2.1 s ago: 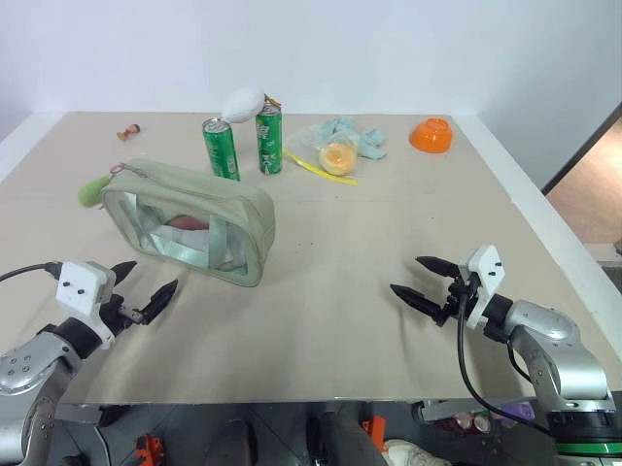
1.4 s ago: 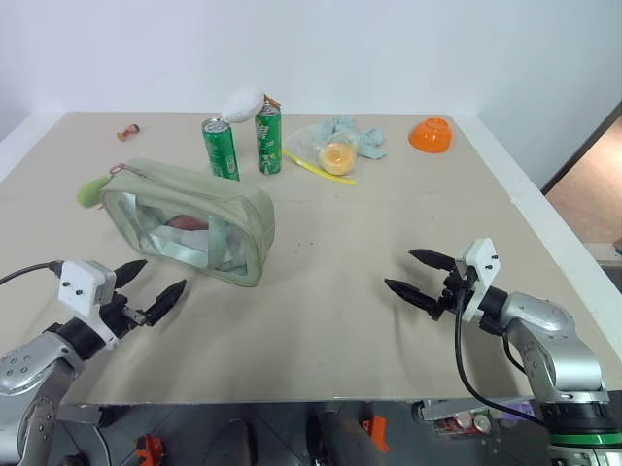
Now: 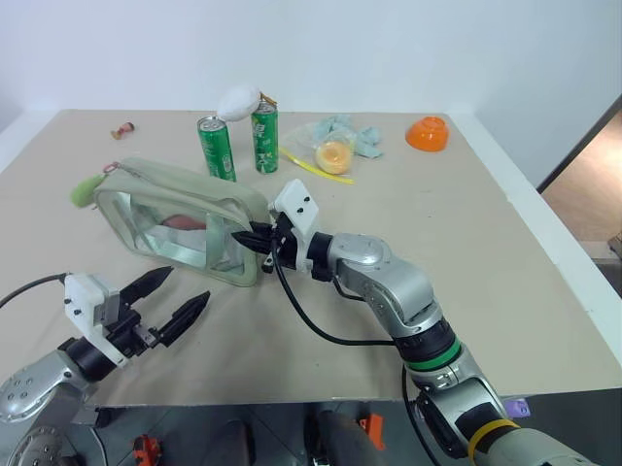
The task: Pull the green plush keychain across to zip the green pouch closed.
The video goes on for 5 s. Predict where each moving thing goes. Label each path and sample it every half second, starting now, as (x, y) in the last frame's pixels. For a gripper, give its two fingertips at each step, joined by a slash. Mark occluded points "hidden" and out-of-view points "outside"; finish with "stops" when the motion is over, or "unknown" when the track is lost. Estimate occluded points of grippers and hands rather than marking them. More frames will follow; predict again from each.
green zippered pouch: (185, 219) (186, 218) (187, 217) (187, 218) (187, 218) (191, 218) (273, 224) (300, 229) stops
green plush keychain: (87, 191) (86, 200) (85, 209) (85, 209) (85, 209) (89, 208) (179, 211) (205, 212) (204, 213) (209, 211) (210, 204)
left gripper: (174, 267)/(210, 291) (180, 252)/(216, 279) (183, 246)/(218, 274) (180, 246)/(215, 273) (177, 249)/(213, 275) (178, 248)/(214, 274) (186, 239)/(221, 268) (193, 233)/(226, 262) (181, 224)/(216, 249) (170, 212)/(206, 232) (194, 197)/(225, 221)
right gripper: (248, 222)/(231, 234) (283, 212)/(268, 227) (307, 199)/(291, 224) (267, 194)/(244, 226) (259, 204)/(245, 212) (262, 203)/(250, 211) (353, 218)/(337, 227) (384, 226)/(368, 245) (382, 225)/(366, 242) (383, 230)/(365, 237) (383, 229)/(365, 236)

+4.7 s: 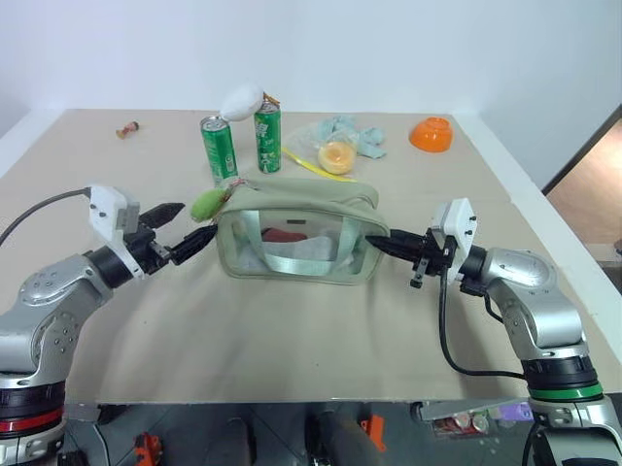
green zippered pouch: (300, 230) (300, 230) (300, 230) (302, 230) (302, 230) (302, 230) (302, 230) (304, 230) (319, 230) (328, 229) (329, 228)
green plush keychain: (209, 204) (210, 204) (208, 202) (253, 182) (264, 183) (266, 187) (266, 187) (268, 188) (286, 191) (296, 192) (296, 190)
left gripper: (186, 205)/(218, 225) (199, 191)/(230, 217) (201, 198)/(215, 203) (248, 171)/(261, 182) (246, 157)/(261, 181) (221, 158)/(241, 192) (225, 189)/(240, 207) (229, 208)/(240, 216) (245, 213)/(255, 219) (256, 215)/(265, 221) (256, 214)/(266, 220)
right gripper: (383, 229)/(364, 237) (383, 229)/(365, 236) (384, 229)/(366, 237) (385, 228)/(367, 237) (385, 229)/(368, 237) (386, 229)/(368, 237) (385, 229)/(368, 236) (384, 227)/(367, 239) (388, 163)/(363, 203) (336, 141)/(312, 198) (290, 168)/(280, 199)

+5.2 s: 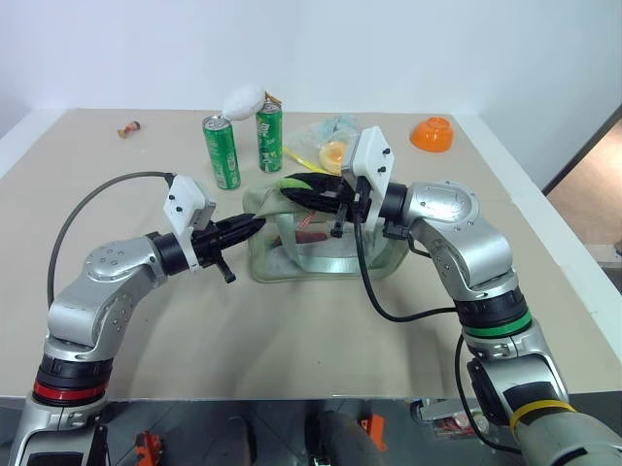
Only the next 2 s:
green plush keychain: (296, 189) (330, 166) hidden hidden hidden
right gripper: (284, 178)/(280, 190) (324, 153)/(315, 163) (346, 177)/(339, 186) (369, 201)/(363, 208) (384, 222)/(379, 229)

